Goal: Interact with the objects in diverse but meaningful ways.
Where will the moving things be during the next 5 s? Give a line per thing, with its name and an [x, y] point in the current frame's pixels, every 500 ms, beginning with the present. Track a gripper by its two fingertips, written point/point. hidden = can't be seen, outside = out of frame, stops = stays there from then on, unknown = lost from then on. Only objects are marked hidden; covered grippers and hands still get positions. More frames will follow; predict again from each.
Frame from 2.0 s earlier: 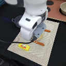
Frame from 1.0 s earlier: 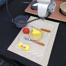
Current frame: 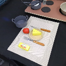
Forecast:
gripper: [45, 2]/outside outside outside outside [39, 4]/outside [39, 5]/[36, 1] [38, 6]/[38, 1] [37, 6]/[38, 1] [37, 8]/[38, 3] [37, 9]/[38, 4] [37, 10]/[38, 6]

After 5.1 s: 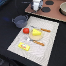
gray saucepan with long handle: [36, 5] [36, 5] [36, 5] [38, 3] [42, 0] [44, 0] [47, 1] [49, 5] [48, 7] [47, 6] [46, 6]
gripper: [37, 11]/[38, 6] [37, 11]/[38, 7] [38, 9]/[38, 7] [38, 8]/[38, 7] [42, 3]/[42, 3] [43, 1]/[43, 1] [45, 4]/[46, 4] [48, 9]/[48, 8] [46, 10]/[46, 10] [46, 9]/[46, 9] [45, 10]/[45, 10]

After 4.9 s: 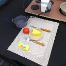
gripper: [45, 9]/[45, 9] [45, 10]/[45, 10] [45, 10]/[45, 10] [45, 10]/[45, 10] [45, 10]/[45, 10] [45, 12]/[46, 9] [48, 8]/[49, 3] outside [51, 3]/outside [49, 11]/[52, 6] [46, 15]/[50, 11]

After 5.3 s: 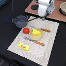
red toy tomato: [26, 31] [26, 31] [26, 31] [26, 31] [26, 31] hidden hidden hidden hidden hidden [30, 14]
gripper: [44, 18]/[48, 13] [40, 22]/[43, 17] [35, 26]/[38, 20] [30, 29]/[34, 23] [26, 32]/[30, 26] [25, 36]/[29, 29] [24, 36]/[28, 31] [25, 36]/[27, 32] [29, 33]/[31, 29] [31, 26]/[33, 22] [32, 16]/[33, 12]

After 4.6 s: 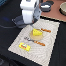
red toy tomato: [31, 21] [30, 12] [25, 13] hidden [19, 21] [19, 21] stops
gripper: [32, 24]/[34, 20] [32, 15]/[32, 11] [27, 15]/[27, 12] [22, 20]/[22, 16] [19, 21]/[20, 16] [20, 14]/[21, 8] [20, 6]/[21, 2] [23, 9]/[24, 3] [24, 14]/[25, 8] [24, 18]/[25, 11] [24, 20]/[25, 13]

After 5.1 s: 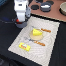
gripper: [24, 20]/[25, 14] [23, 22]/[25, 15] [24, 21]/[25, 14] [23, 23]/[26, 16] [21, 26]/[25, 19] [19, 32]/[25, 25] [18, 38]/[26, 31] [20, 40]/[29, 33] [21, 43]/[29, 35] [21, 49]/[28, 40] [21, 52]/[27, 43]

